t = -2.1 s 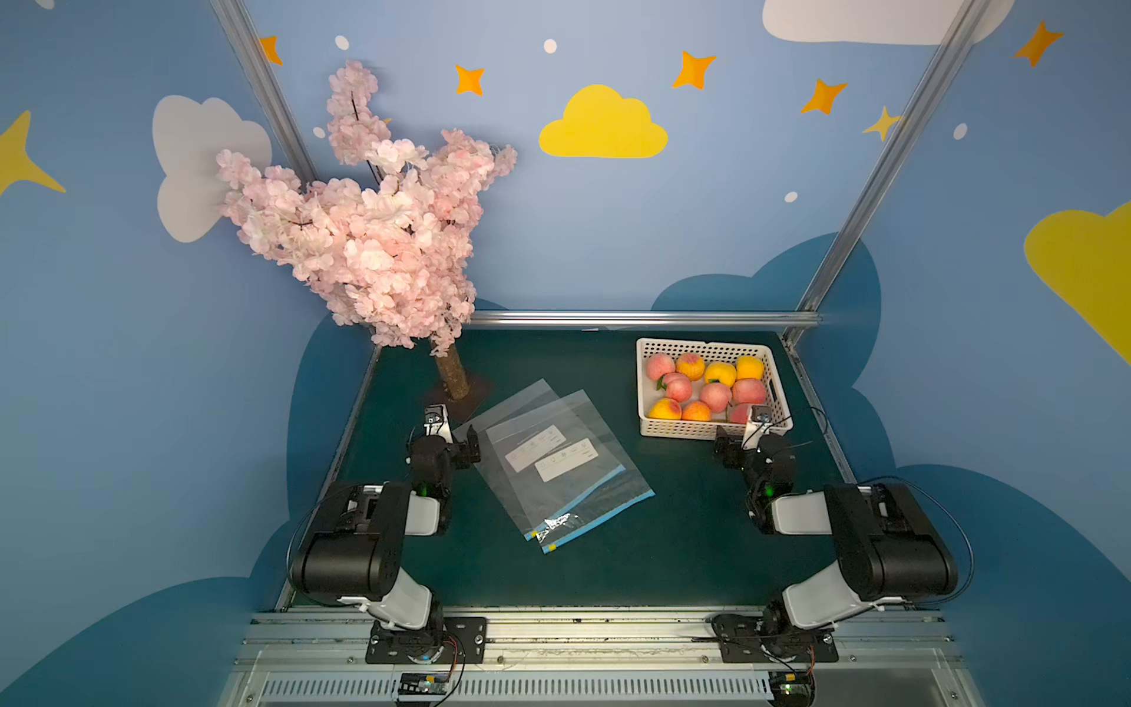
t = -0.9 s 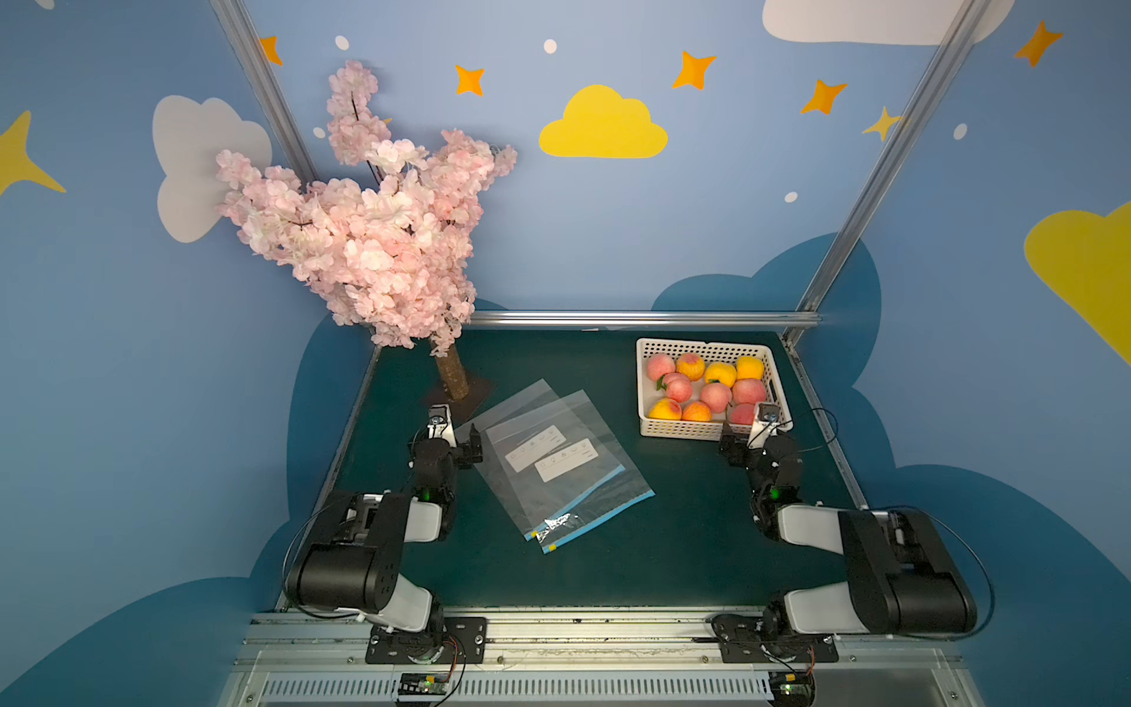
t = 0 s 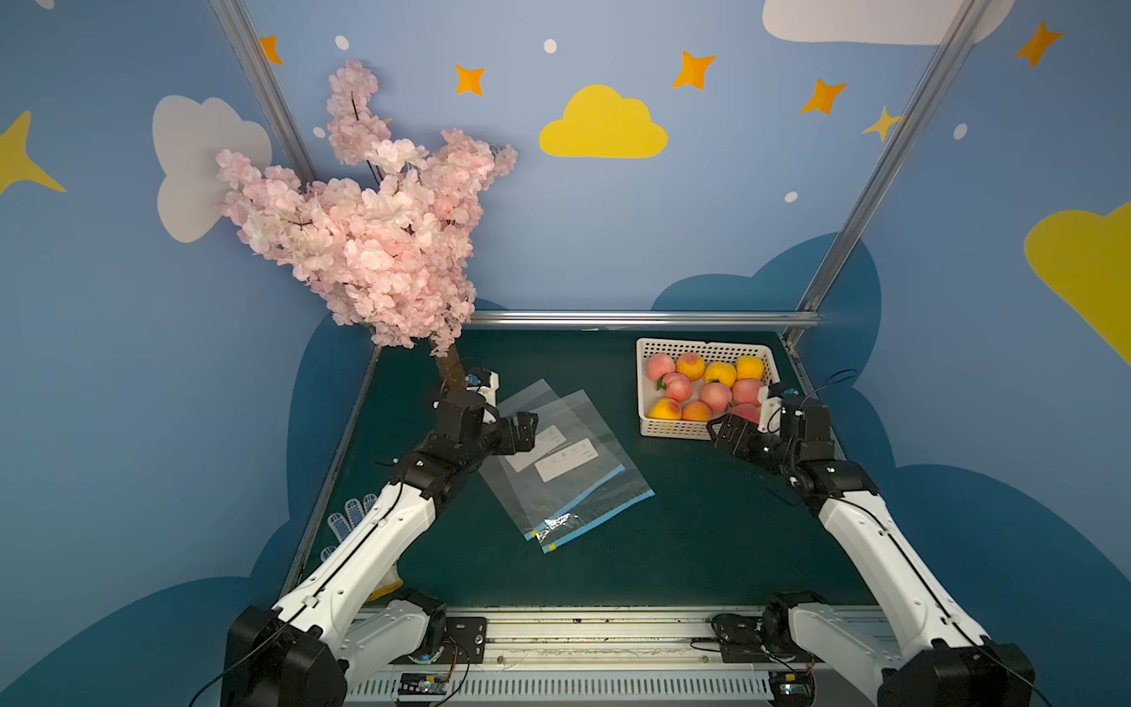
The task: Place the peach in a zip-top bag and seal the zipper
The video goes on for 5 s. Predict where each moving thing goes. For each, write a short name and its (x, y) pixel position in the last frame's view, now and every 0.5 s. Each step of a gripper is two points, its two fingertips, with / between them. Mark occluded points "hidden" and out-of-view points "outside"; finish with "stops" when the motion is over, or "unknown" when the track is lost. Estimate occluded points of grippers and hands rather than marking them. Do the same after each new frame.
robot's left gripper: (494, 420)/(536, 419) (532, 457)/(573, 461) (530, 484)/(563, 481) (532, 492)/(559, 488) (533, 492)/(559, 489) (533, 492)/(558, 489) (530, 495)/(558, 493) (549, 500)/(589, 519) (549, 492)/(587, 514) (556, 492)/(594, 516) (556, 489)/(587, 507)
robot's right gripper: (710, 424)/(746, 440) (647, 473)/(671, 496) (625, 495)/(638, 512) (626, 487)/(636, 504) (621, 477)/(628, 491) (618, 470)/(622, 479) (621, 478)/(621, 478) (617, 458)/(618, 458) stops

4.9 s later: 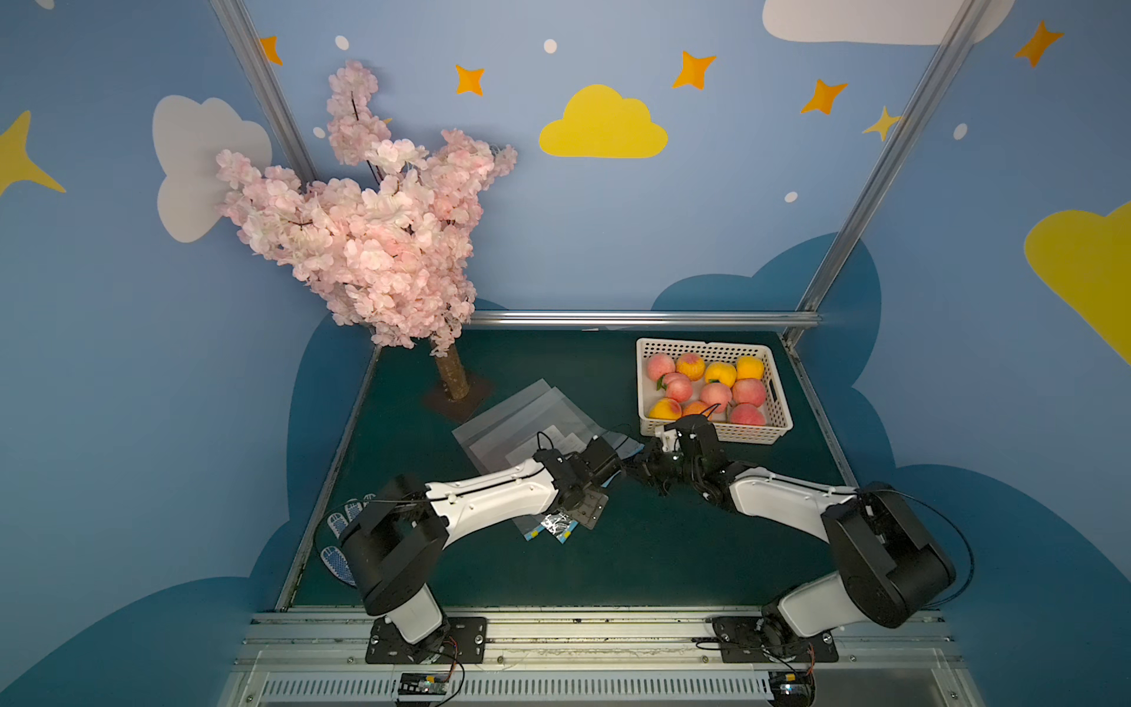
robot's left gripper: (556, 489)/(589, 509) (566, 487)/(596, 507) (570, 486)/(595, 505) (572, 489)/(590, 502) (581, 497)/(590, 504) (590, 502)/(591, 503) (588, 490)/(588, 490) (596, 488)/(596, 488) (598, 490)/(598, 490) (597, 489)/(598, 490) (585, 484)/(596, 486)

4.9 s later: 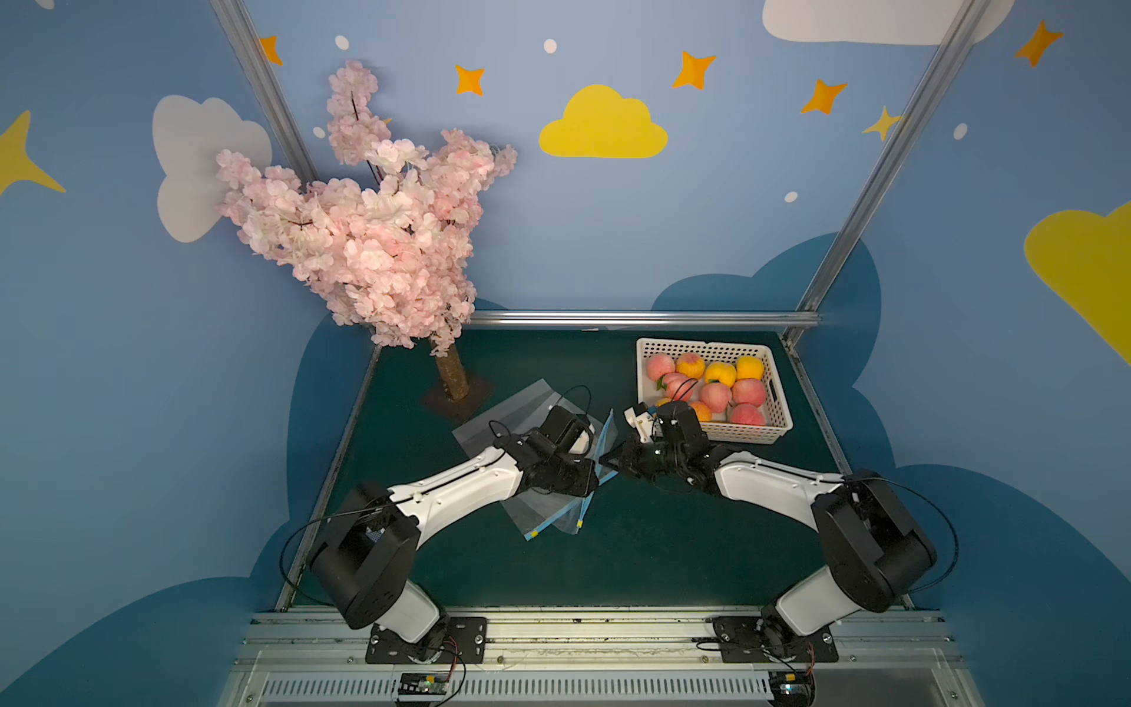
robot's left gripper: (587, 484)/(597, 486) (579, 485)/(588, 486) (579, 487)/(590, 488) (582, 490)/(588, 491) (585, 492)/(586, 492) (588, 491)/(588, 491) (588, 486)/(588, 486) (573, 466)/(574, 466) (564, 464)/(582, 465) (555, 463)/(587, 466) (568, 465)/(588, 468)
robot's right gripper: (599, 461)/(600, 461) (600, 468)/(601, 468) (599, 474)/(599, 474) (598, 474)/(598, 474) (599, 477)/(605, 481) (598, 472)/(603, 475) (594, 466)/(601, 470) (616, 478)/(616, 478) (598, 460)/(598, 460) (595, 461)/(595, 461) (590, 456)/(590, 456)

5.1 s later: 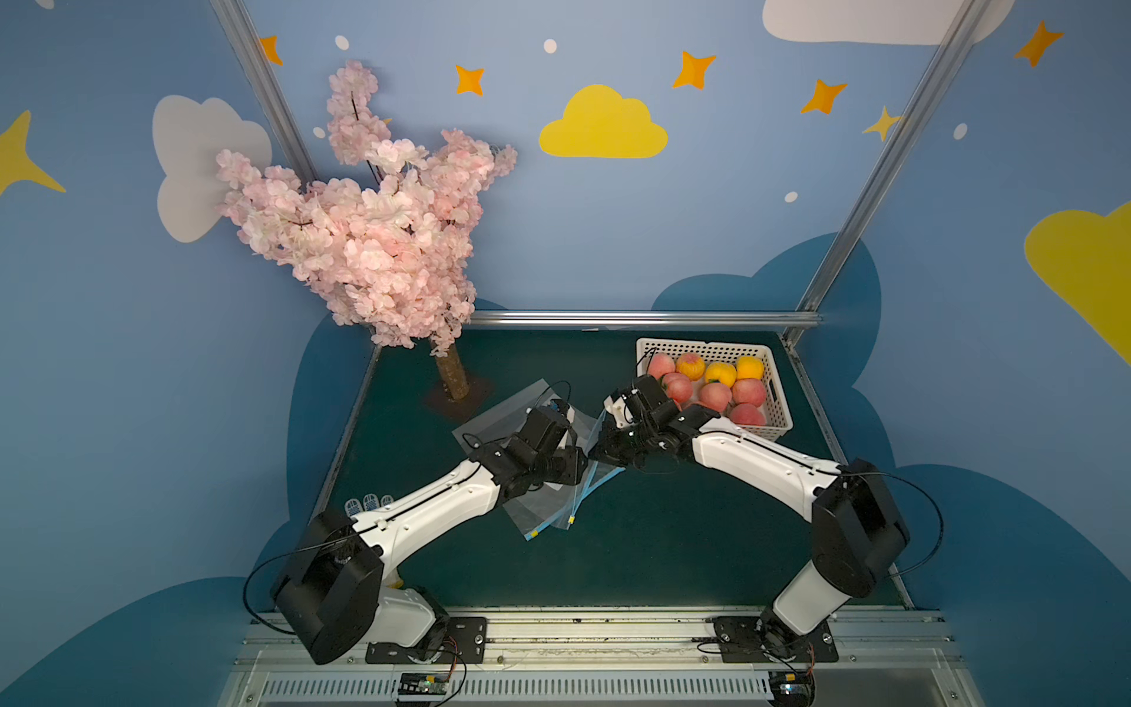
clear zip-top bag with blue zipper: (546, 451) (553, 444) (553, 437) (562, 435) stops
pink peach: (677, 387) (677, 387) hidden (677, 387) (678, 390) (680, 395) (680, 391) (680, 378) (665, 378) (639, 387) (627, 394)
robot's left gripper: (569, 461)/(587, 464) (576, 439)/(577, 439) (585, 426)/(585, 426) (596, 425)/(597, 425) (605, 432)/(605, 432) (607, 432)/(608, 432) (608, 433)/(609, 432) (609, 433)/(610, 433) (612, 432)/(612, 432) stops
robot's right gripper: (590, 455)/(590, 455) (611, 454)/(611, 454) (628, 425)/(645, 431) (675, 393)/(703, 402) (664, 382)/(693, 388) (663, 387)/(693, 392) (665, 390)/(694, 395) (667, 389)/(688, 393) (645, 374)/(660, 385) (628, 379)/(637, 395) (623, 379)/(627, 400)

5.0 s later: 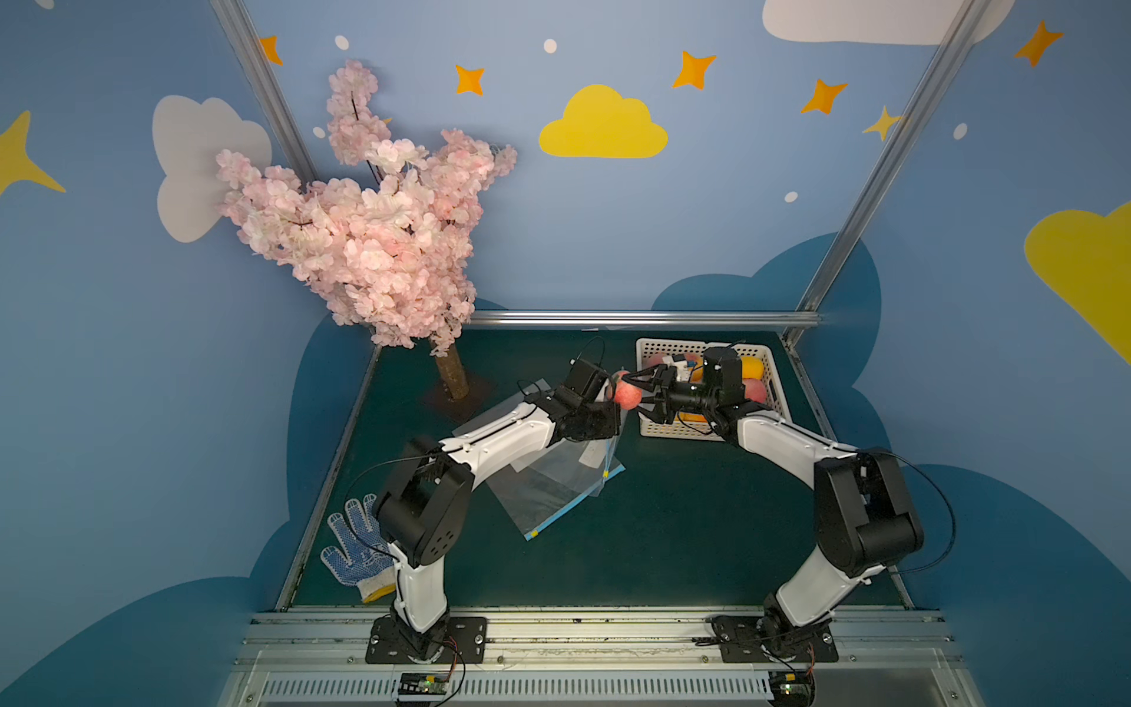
clear zip-top bag with blue zipper: (569, 437) (567, 435) (569, 435) (571, 438) (571, 438) (571, 438) (574, 438) (574, 429) (570, 397) (565, 398) (563, 419)
pink peach: (627, 394) (640, 412) (672, 407) (689, 407) hidden hidden hidden hidden (698, 407) (698, 407) hidden
robot's left gripper: (617, 426)/(618, 426) (616, 425)/(616, 425) (615, 426)/(616, 426) (617, 434)/(618, 434) (619, 432)/(619, 432) (620, 432)/(620, 432) (616, 426)/(616, 426) (586, 422)/(587, 422) (590, 361)/(591, 361) (584, 370)/(586, 370) (589, 391)/(590, 391)
robot's right gripper: (623, 379)/(627, 400) (633, 398)/(649, 414) (663, 396)/(684, 407) (673, 396)/(707, 405) (631, 411)/(658, 420) (622, 415)/(643, 423) (635, 425)/(643, 428) (644, 433)/(645, 433) (633, 379)/(633, 379) (632, 408)/(632, 408) (627, 429)/(632, 431)

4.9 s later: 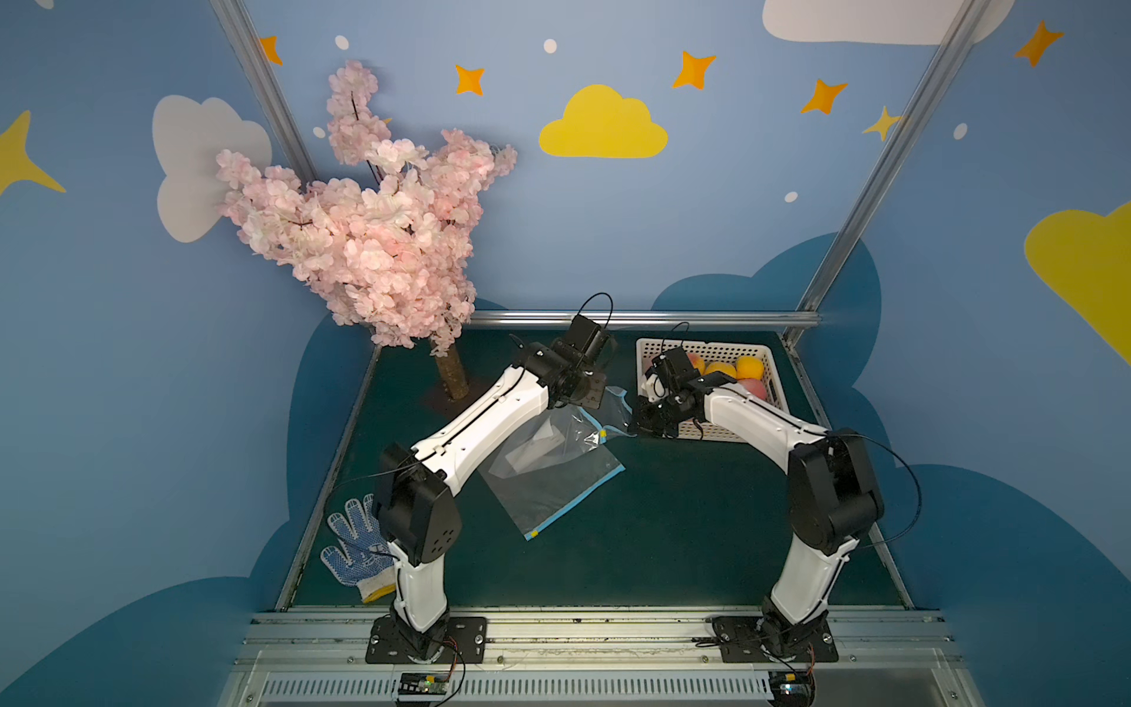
pink peach: hidden (695, 407) (693, 407) (691, 405) (690, 395) (654, 384) (642, 394) (633, 400) (608, 414) (599, 419) (597, 424)
robot's left gripper: (584, 390)/(585, 391) (601, 404)/(602, 404) (603, 406)/(604, 406) (604, 406)/(605, 406) (605, 407)/(605, 407) (607, 406)/(608, 407) (608, 404)/(609, 404) (612, 394)/(612, 394) (608, 394)/(608, 394) stops
robot's right gripper: (629, 430)/(630, 430) (625, 415)/(640, 420) (682, 393)/(715, 403) (675, 398)/(707, 406) (681, 397)/(702, 403) (650, 373)/(657, 389) (633, 374)/(638, 391) (621, 387)/(639, 405) (648, 379)/(670, 396) (670, 385)/(702, 393) (653, 417)/(679, 419)

